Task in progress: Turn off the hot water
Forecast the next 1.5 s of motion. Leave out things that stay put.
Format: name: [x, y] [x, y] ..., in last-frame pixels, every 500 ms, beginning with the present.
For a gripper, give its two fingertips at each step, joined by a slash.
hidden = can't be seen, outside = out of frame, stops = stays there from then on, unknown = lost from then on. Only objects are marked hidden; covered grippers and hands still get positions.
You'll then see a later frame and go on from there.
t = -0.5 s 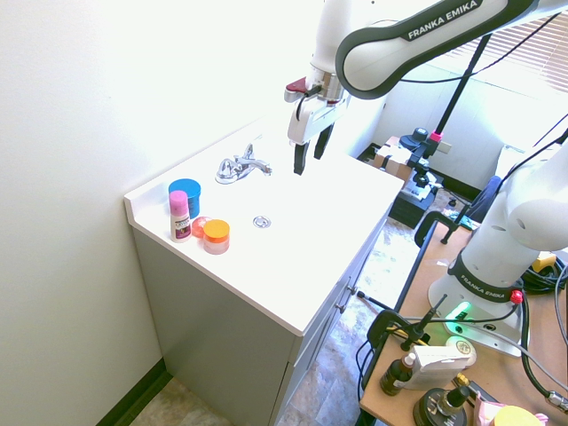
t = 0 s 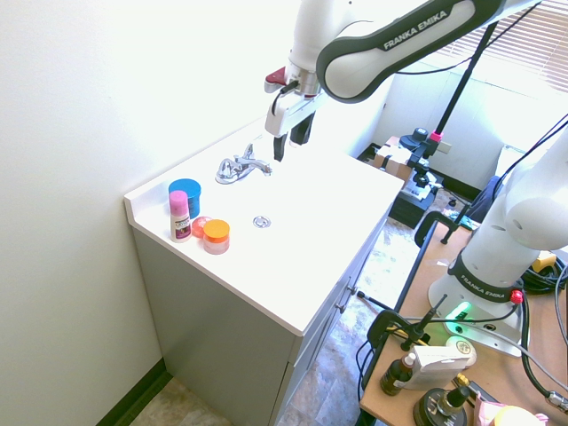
robot gripper: [278, 161]/[299, 144] [251, 161]/[273, 141] [241, 168]/[262, 148] [228, 169]/[250, 149]

